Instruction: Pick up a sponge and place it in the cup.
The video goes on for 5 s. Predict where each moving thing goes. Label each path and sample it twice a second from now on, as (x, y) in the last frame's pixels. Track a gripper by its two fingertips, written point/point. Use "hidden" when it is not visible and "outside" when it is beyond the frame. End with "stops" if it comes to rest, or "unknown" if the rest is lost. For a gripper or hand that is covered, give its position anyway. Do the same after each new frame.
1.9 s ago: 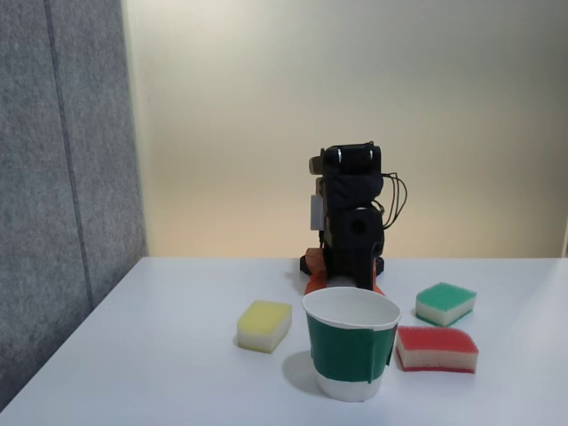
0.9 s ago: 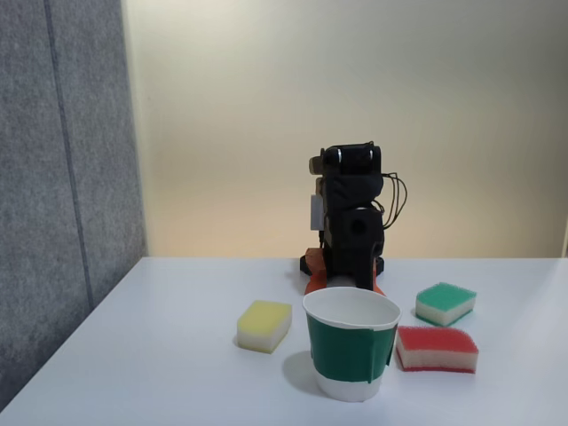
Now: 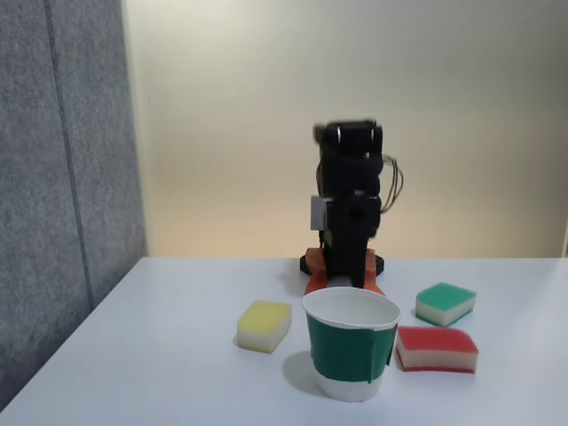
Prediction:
red and white sponge: (437, 349) (437, 349) (437, 349) (437, 349) (437, 349) (437, 349) (442, 333) (448, 313) (455, 293) (428, 287) (392, 284)
black robot gripper: (359, 289)/(356, 286) (409, 279)/(406, 275) (433, 295)/(425, 287) (452, 319)/(408, 286) (450, 339)/(396, 299) (449, 355)/(395, 310) (451, 343)/(407, 304) (453, 323)/(421, 293) (456, 303)/(436, 282) (428, 296)/(411, 277) (393, 293)/(377, 273)

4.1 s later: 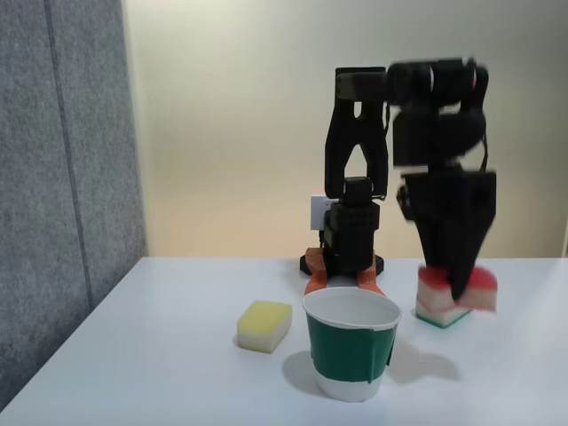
red and white sponge: (456, 289) (420, 286) (385, 283) (349, 280) (353, 330) stops
black robot gripper: (456, 299)/(438, 280) (421, 296)/(404, 276) (386, 293)/(370, 272) (351, 289)/(335, 269) (376, 259)/(344, 259) (384, 275)/(374, 271) (387, 282)/(383, 277) (381, 287)/(377, 283) (372, 294)/(369, 290) (366, 299)/(363, 296) (366, 299)/(363, 296)

